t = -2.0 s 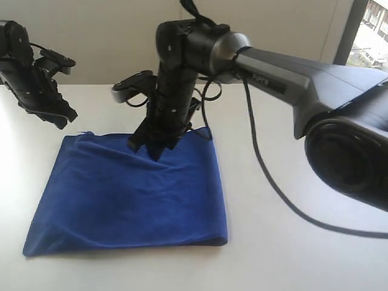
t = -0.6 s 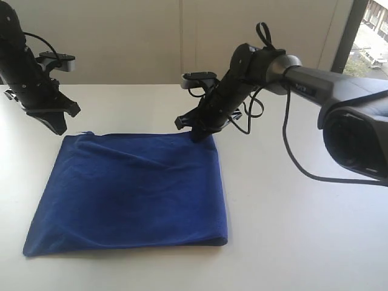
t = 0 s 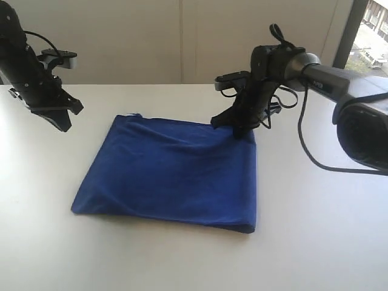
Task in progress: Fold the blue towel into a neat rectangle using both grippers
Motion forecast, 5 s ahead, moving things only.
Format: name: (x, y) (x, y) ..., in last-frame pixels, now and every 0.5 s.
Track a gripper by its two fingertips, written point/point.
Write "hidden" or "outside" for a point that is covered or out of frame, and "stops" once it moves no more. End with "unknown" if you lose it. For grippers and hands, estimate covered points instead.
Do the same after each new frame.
blue towel: (175, 173) (212, 173) (227, 173) (227, 173) (222, 179) (200, 203) (187, 215) (187, 215) (195, 210) (208, 202) (211, 202)
robot's left gripper: (66, 129)/(68, 129) (57, 85)/(59, 85) (6, 93)/(9, 93) outside outside outside outside outside outside stops
robot's right gripper: (237, 141)/(237, 141) (284, 149)/(284, 149) (319, 169)/(319, 169) (279, 165)/(279, 165) (261, 214)/(261, 214) (171, 262)/(171, 262) (139, 206)/(139, 205) (222, 155)/(223, 155) (234, 162)/(234, 162) (252, 159)/(252, 159) (255, 162)/(255, 162)

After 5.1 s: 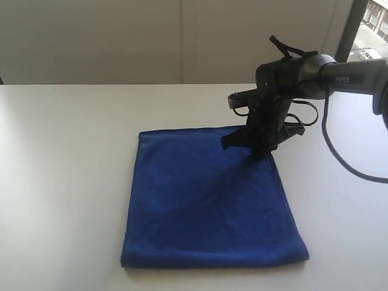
robot's left gripper: outside outside (73, 205)/(73, 207) (107, 242)/(101, 266) (132, 242)/(123, 281) (140, 246)/(131, 284) (140, 243)/(132, 281) (137, 249)/(130, 282) (135, 256)/(135, 261) (132, 261)/(131, 265) (135, 217)/(135, 221)
robot's right gripper: (255, 162)/(255, 162) (276, 122)/(276, 122) (287, 159)/(287, 159) (287, 217)/(287, 208) (293, 260)/(292, 226) (295, 271)/(293, 237) (297, 279)/(294, 246) (293, 274)/(292, 249) (291, 275)/(291, 262) (300, 271)/(300, 270) (298, 248)/(298, 247)

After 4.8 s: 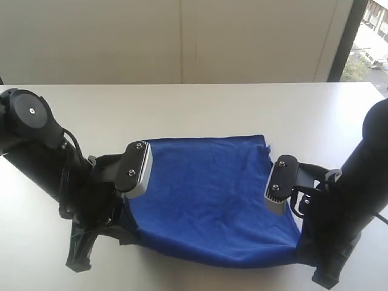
blue towel: (211, 201) (206, 185) (205, 179) (202, 173) (202, 167) stops
robot's left gripper: (134, 235)/(134, 240) (138, 192)/(138, 196) (137, 168)/(138, 171) (134, 152)/(135, 156) (138, 137)/(139, 140) (148, 137)/(149, 140) (148, 135)/(153, 149) (133, 104)/(150, 131) (150, 116)/(151, 117) (152, 118)/(153, 119) (147, 125)/(149, 125)
robot's right gripper: (301, 261)/(301, 260) (288, 201)/(288, 200) (275, 168)/(276, 168) (270, 157)/(271, 157) (269, 141)/(270, 141) (262, 138)/(262, 137) (255, 149)/(262, 144) (250, 131)/(269, 120) (247, 124)/(247, 124) (252, 139)/(252, 139) (252, 143)/(252, 143)

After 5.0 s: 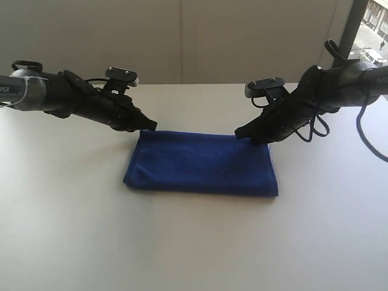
robot's left gripper: (147, 125)/(149, 125) (148, 101)/(149, 101) (155, 123)/(157, 123) (164, 121)/(165, 121) (156, 134)/(158, 134) (152, 140)/(153, 140) (148, 121)/(149, 121) (95, 51)/(96, 52) outside outside outside
robot's right gripper: (252, 143)/(252, 143) (252, 144)/(252, 144) (252, 144)/(252, 144) (252, 144)/(252, 144) (252, 144)/(252, 144) (252, 140)/(252, 140) (257, 103)/(257, 103) (294, 56)/(295, 56) (365, 68)/(365, 68) outside outside

